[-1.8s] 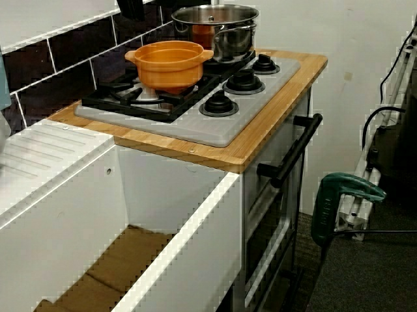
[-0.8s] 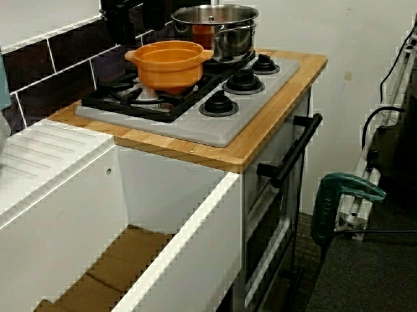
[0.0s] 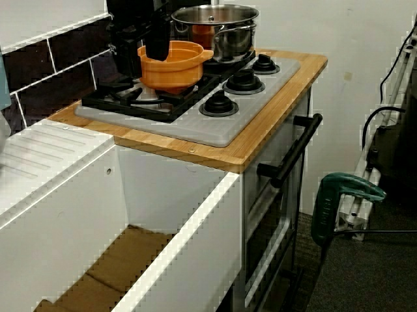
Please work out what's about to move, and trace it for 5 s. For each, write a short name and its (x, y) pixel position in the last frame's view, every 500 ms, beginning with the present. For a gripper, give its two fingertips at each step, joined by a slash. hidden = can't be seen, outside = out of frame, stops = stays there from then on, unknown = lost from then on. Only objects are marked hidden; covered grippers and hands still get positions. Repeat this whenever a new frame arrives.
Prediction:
orange pot with handles: (170, 66) (169, 66) (168, 66) (166, 66) (163, 69) (163, 45) (164, 21) (164, 2) hidden hidden hidden
black robot gripper: (132, 77)/(158, 60) (132, 81)/(157, 63) (133, 85)/(156, 66) (133, 89)/(155, 69) (141, 90)/(148, 82) (141, 63)/(148, 55) (141, 36)/(148, 29) (141, 14)/(148, 8) outside outside outside

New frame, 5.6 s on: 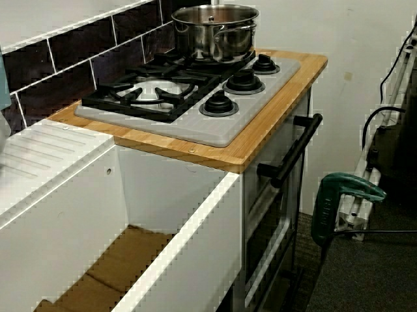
orange pot with handles: hidden hidden hidden hidden (177, 0) hidden hidden (126, 0) (131, 11) (137, 24) (144, 38)

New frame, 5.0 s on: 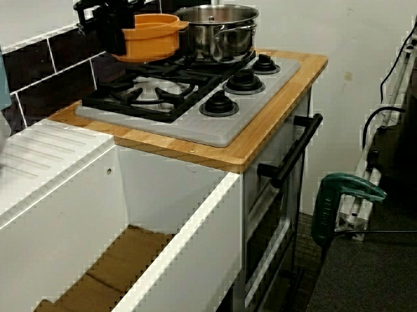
orange pot with handles: (144, 38) (155, 43) (159, 54) (162, 62) (163, 68) stops
black robot gripper: (119, 54)/(126, 47) (129, 61)/(137, 54) (134, 71)/(142, 64) (133, 74)/(147, 66) (130, 73)/(151, 63) outside outside outside outside outside outside

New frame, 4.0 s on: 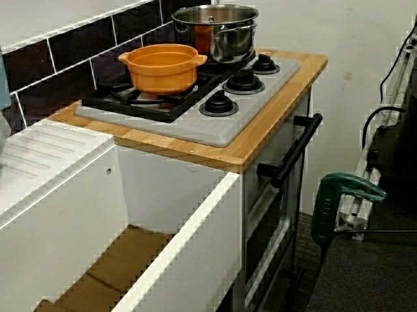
black robot gripper: outside outside outside outside (185, 8)/(217, 12) (196, 13)/(224, 10) (208, 19)/(231, 8) (208, 26)/(230, 15) (209, 33)/(230, 22) (210, 40)/(230, 30) (204, 36)/(223, 26)

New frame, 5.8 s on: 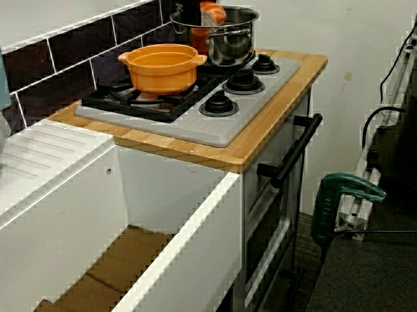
orange and white toy sushi: (208, 15) hidden hidden hidden hidden hidden hidden hidden (174, 50) (172, 59) (171, 65)
black robot gripper: (192, 27)/(208, 17) outside outside outside outside outside outside outside (155, 60)/(175, 46) (156, 65)/(176, 50) (158, 63)/(179, 47)

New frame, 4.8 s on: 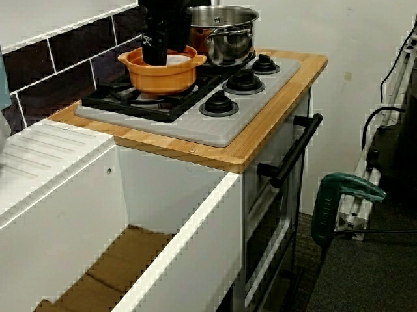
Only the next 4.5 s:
black robot gripper: (156, 68)/(177, 52) (161, 53)/(183, 38) (170, 31)/(192, 15) (175, 26)/(197, 10) (177, 33)/(198, 16) (163, 50)/(184, 34) (149, 68)/(170, 52) (142, 79)/(163, 63) (140, 85)/(161, 69) (139, 90)/(160, 73)

